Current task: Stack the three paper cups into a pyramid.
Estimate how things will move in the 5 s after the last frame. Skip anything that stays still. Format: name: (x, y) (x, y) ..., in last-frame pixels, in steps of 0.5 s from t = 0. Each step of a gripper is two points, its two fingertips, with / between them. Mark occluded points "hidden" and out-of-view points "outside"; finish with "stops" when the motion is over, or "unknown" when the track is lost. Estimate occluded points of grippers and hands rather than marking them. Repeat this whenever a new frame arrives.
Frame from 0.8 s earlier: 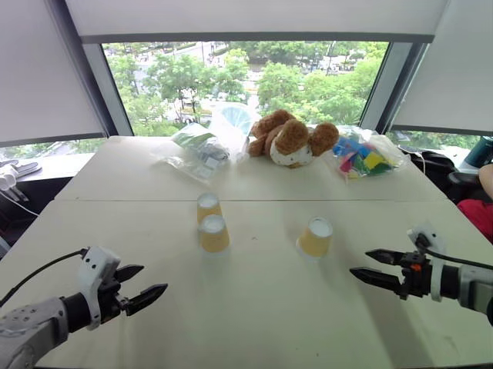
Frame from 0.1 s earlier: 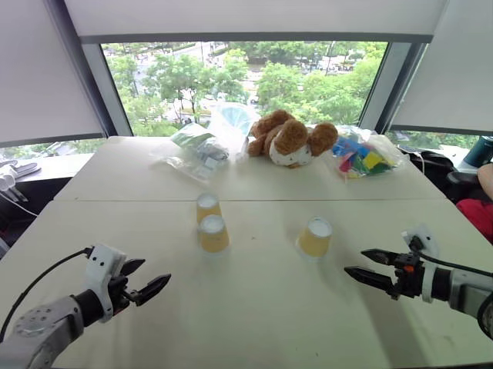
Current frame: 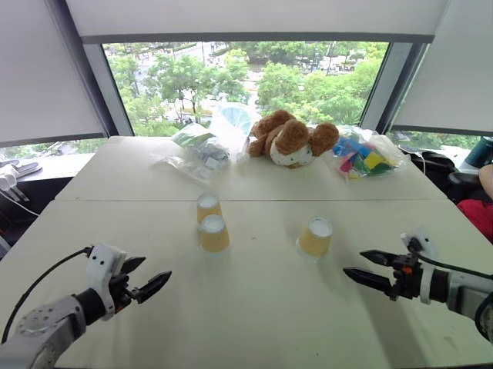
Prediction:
yellow paper cup: (214, 235) (214, 235) (231, 245) (248, 254) (254, 260) stops
yellow paper cup: (210, 211) (210, 211) (210, 211) (210, 211) (210, 211) (210, 211) (210, 211) (210, 211) (213, 221) (214, 241) (217, 254)
left gripper: (146, 258)/(172, 271) (184, 228)/(203, 249) (211, 232)/(229, 253) (239, 236)/(255, 256) (248, 237)/(265, 262) (202, 221)/(222, 243) (187, 201)/(207, 218) (202, 194)/(221, 209) (207, 203)/(226, 215) (209, 222)/(229, 237) (214, 231)/(234, 250)
right gripper: (359, 253)/(343, 269) (347, 251)/(333, 271) (346, 253)/(331, 273) (345, 255)/(329, 274) (344, 255)/(328, 274) (343, 252)/(327, 271) (344, 249)/(328, 268) (346, 244)/(328, 263) (346, 241)/(328, 260) stops

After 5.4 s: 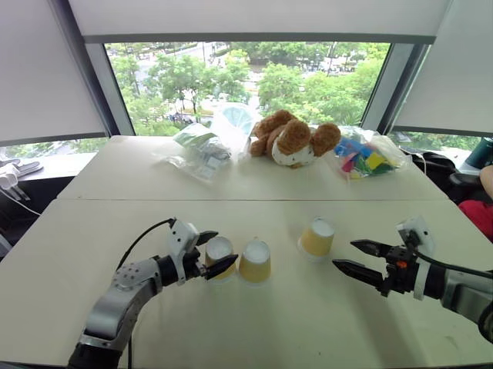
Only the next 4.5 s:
yellow paper cup: (220, 260) (214, 264) (213, 265) (211, 266) stops
yellow paper cup: (315, 238) (315, 238) (315, 238) (299, 229) (278, 218) (256, 214) (231, 238) stops
left gripper: (219, 233)/(238, 255) (192, 240)/(212, 265) (184, 254)/(201, 282) (178, 254)/(194, 283) (171, 250)/(188, 280) (167, 248)/(184, 279) (171, 251)/(189, 284) (175, 256)/(194, 288) (175, 250)/(195, 279) (176, 246)/(196, 274)
right gripper: (350, 242)/(332, 261) (347, 229)/(329, 245) (345, 228)/(326, 241) (322, 214)/(304, 231) (293, 197)/(278, 219) (264, 188)/(251, 215) (237, 211)/(226, 241) (229, 210)/(221, 244) (245, 177)/(237, 210) (255, 157)/(247, 189)

